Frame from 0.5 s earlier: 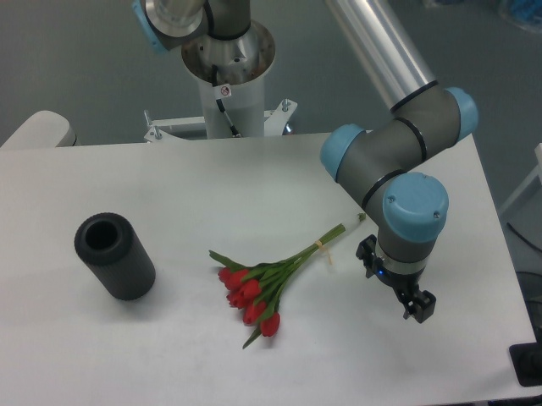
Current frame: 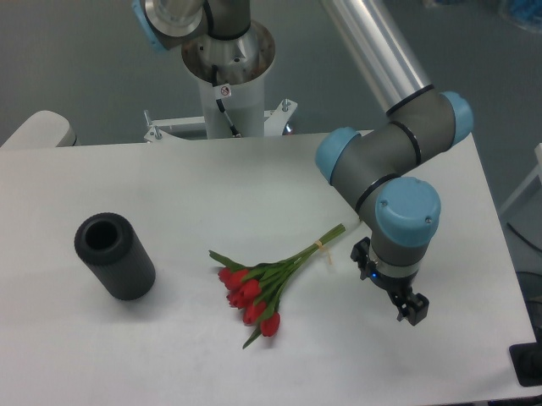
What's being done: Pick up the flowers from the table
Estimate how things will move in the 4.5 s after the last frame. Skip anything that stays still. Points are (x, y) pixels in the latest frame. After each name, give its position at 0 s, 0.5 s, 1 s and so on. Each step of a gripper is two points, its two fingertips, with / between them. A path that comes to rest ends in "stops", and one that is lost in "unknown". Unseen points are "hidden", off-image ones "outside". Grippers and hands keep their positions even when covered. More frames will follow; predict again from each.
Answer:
bouquet of red tulips: (277, 277) (277, 277) (277, 277) (278, 278) (279, 278) (282, 280) (305, 291) (328, 303) (339, 316) (337, 320)
gripper: (404, 315)/(369, 277) (384, 313)/(350, 276) (350, 298)/(318, 264) (316, 280)/(288, 246) (304, 277)/(286, 258) (298, 271)/(295, 268) (321, 280)/(319, 279) (348, 286)/(347, 285) (362, 303)/(361, 302) (356, 305)/(356, 304)

